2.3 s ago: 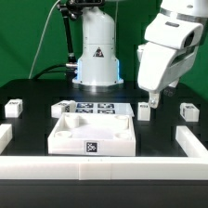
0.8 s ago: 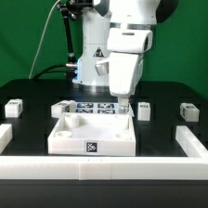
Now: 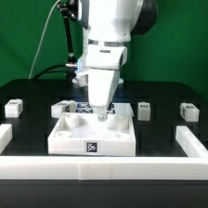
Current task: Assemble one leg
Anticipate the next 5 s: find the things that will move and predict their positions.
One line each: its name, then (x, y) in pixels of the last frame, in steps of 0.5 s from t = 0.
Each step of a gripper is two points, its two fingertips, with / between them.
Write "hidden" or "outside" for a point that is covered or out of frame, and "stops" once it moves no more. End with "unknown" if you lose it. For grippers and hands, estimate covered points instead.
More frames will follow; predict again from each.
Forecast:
white square tabletop: (93, 133) (92, 134) (91, 134) (94, 135) (116, 138) (138, 142) (145, 145) stops
gripper: (102, 120)/(106, 110) (98, 126)/(101, 116) (99, 122)/(100, 120) (99, 121)/(99, 120) (112, 123)/(112, 122) (137, 128)/(136, 127) (141, 130)/(141, 129) (142, 133)/(140, 126) (143, 135)/(139, 125) (146, 121)/(143, 113) (153, 108)/(157, 102)

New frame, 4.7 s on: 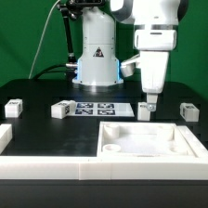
white table leg with tags: (189, 112) (189, 112) (189, 112) (189, 112) (189, 112) (189, 112) (189, 112) (189, 112) (188, 112) (186, 112) (185, 111)
gripper: (153, 109)/(153, 103) (150, 108)/(159, 103) (151, 107)/(176, 104) (177, 103)/(204, 101) (175, 104)/(202, 101) (176, 103)/(202, 101) (177, 105)/(203, 105) (179, 112)/(204, 112) (174, 112)/(199, 113) (181, 112)/(192, 113) (181, 112)/(192, 113)

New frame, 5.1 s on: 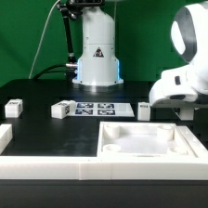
white table leg with tags: (185, 110) (178, 89) (170, 83) (162, 76) (162, 78) (163, 80) (165, 83) (172, 90) (177, 99) (180, 109) (183, 119)
gripper: (180, 112)/(191, 112) (173, 89)/(184, 89) (175, 93)/(187, 93) (156, 78)/(169, 77) (154, 77)/(168, 76) (156, 77)/(170, 76) (156, 78)/(170, 77) (163, 82)/(178, 81) (167, 97)/(182, 97) (160, 104)/(175, 104) (178, 115)/(193, 114)

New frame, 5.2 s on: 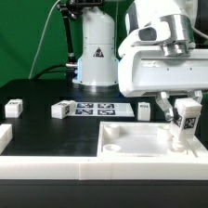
white table leg with tags: (184, 123) (182, 126) (179, 130) (178, 131) (178, 131) (178, 131) (178, 131) (178, 131) (180, 131) (182, 131) (183, 131)
gripper: (176, 119)/(190, 118) (172, 123)/(186, 122) (170, 129)/(185, 128) (163, 130)/(189, 129) (159, 131)/(192, 129) (160, 122)/(194, 120) (163, 124)/(197, 118) (164, 124)/(197, 116) (171, 125)/(190, 121) (173, 125)/(189, 122) (175, 123)/(192, 125)

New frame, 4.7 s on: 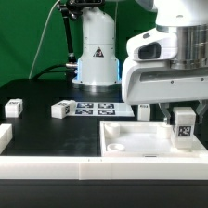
gripper: (174, 124)/(192, 123) (175, 124)/(193, 126) (179, 123)/(192, 128) (178, 121)/(199, 130) (170, 122)/outside (170, 126)/outside (171, 127)/(200, 123) (176, 125)/(193, 125) (175, 124)/(192, 127) (180, 123)/(191, 129) (177, 120)/(199, 131)

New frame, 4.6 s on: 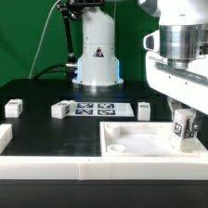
gripper: (180, 123)/(191, 129) (175, 120)/(203, 131) (170, 123)/outside (167, 127)/(206, 124) (177, 126)/(194, 125) (175, 127)/(193, 128) (176, 127)/(190, 130) (179, 126)/(187, 131) (180, 125)/(190, 133) (171, 126)/(204, 132) (171, 127)/outside

